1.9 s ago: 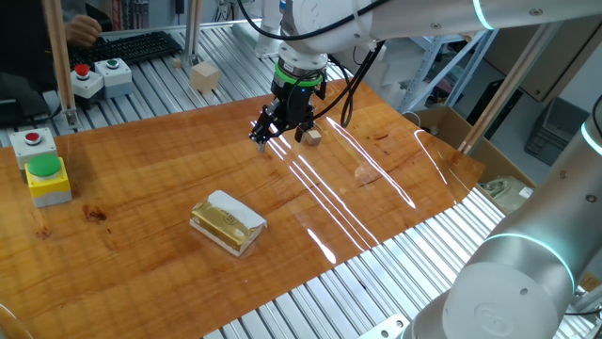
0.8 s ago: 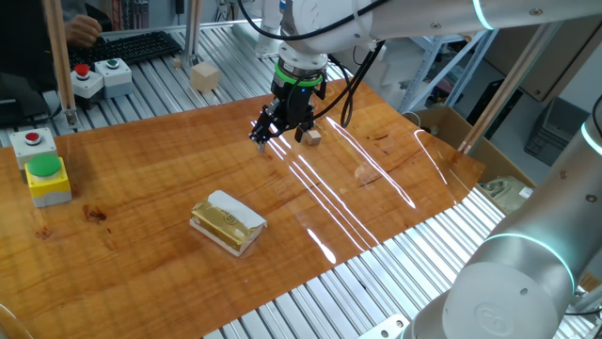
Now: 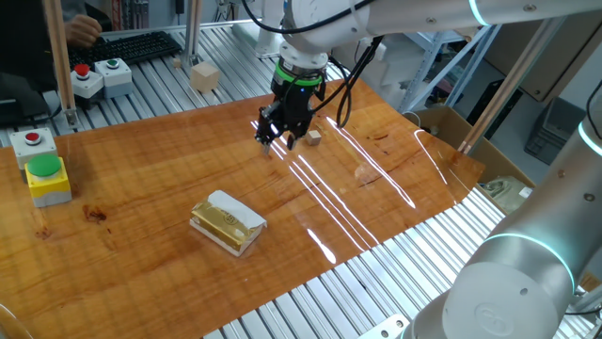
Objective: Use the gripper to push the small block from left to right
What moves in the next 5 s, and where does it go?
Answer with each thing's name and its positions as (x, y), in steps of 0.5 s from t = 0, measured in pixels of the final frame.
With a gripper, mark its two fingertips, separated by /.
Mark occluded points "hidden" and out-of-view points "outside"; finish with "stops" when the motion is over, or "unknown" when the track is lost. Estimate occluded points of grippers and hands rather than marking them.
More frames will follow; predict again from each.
gripper: (264, 153)/(290, 148) (273, 154)/(279, 153) (281, 152)/(281, 152) (287, 148)/(287, 148) (293, 145)/(293, 145) (297, 139)/(297, 139) (302, 135)/(302, 135) (305, 130)/(305, 130) (306, 138)/(306, 138) stops

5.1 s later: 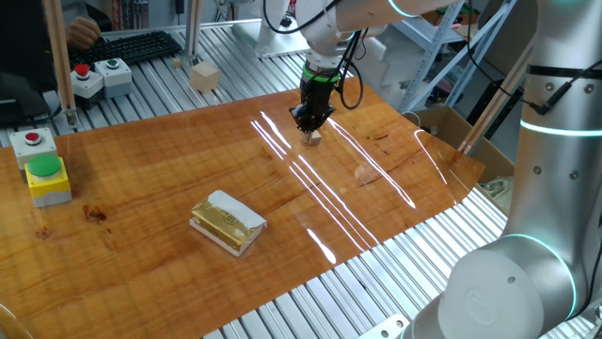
gripper: (306, 139)/(306, 139) (307, 139)/(307, 139) (312, 137)/(312, 137) (321, 131)/(321, 131) (324, 128)/(324, 128) (323, 128)/(323, 128) (323, 129)/(323, 129) (323, 130)/(323, 130) (322, 132)/(322, 132) stops

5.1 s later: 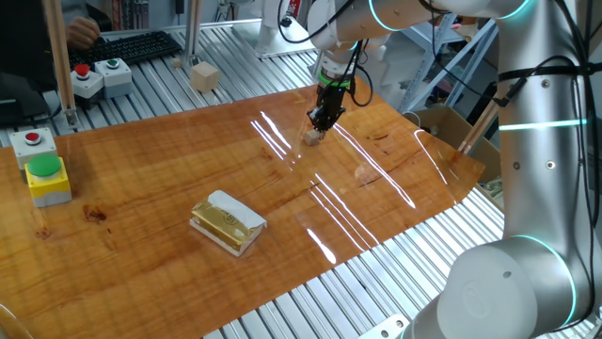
small wooden block: (311, 137) (307, 139) (297, 142) (289, 144) (281, 147) (272, 148) (264, 150) (255, 151) stops
gripper: (321, 137)/(321, 137) (316, 138)/(316, 138) (307, 139)/(307, 139) (296, 143)/(296, 143) (288, 147)/(288, 147) (281, 150)/(281, 150) (273, 151)/(273, 151) (265, 151)/(265, 151) (261, 153)/(261, 153) (263, 151)/(263, 151) (282, 139)/(282, 139)

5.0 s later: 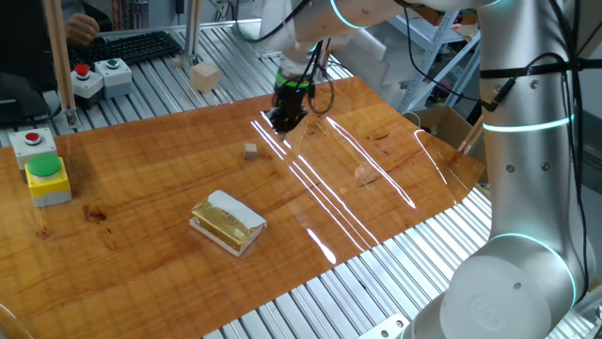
small wooden block: (250, 151) (250, 151) (250, 151) (250, 151) (250, 151) (250, 151) (250, 151) (249, 151) (249, 151) (245, 152) (237, 153)
gripper: (282, 139)/(282, 139) (282, 139)/(282, 139) (276, 140)/(276, 140) (287, 134)/(287, 134) (289, 134)/(289, 134) (288, 134)/(288, 134) (280, 138)/(280, 138) (270, 147)/(270, 147) (262, 151)/(262, 151) (254, 155)/(254, 155) (243, 158)/(243, 158)

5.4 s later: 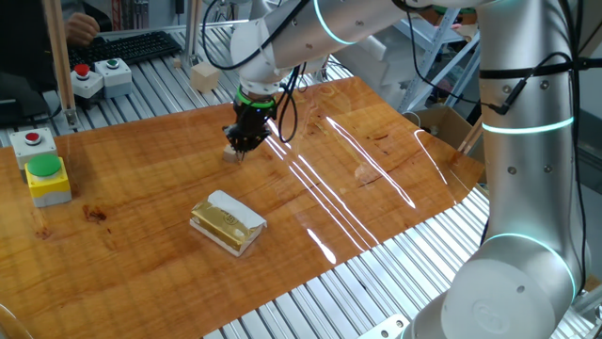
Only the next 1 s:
gripper: (241, 159)/(241, 159) (253, 159)/(253, 159) (263, 157)/(263, 157)

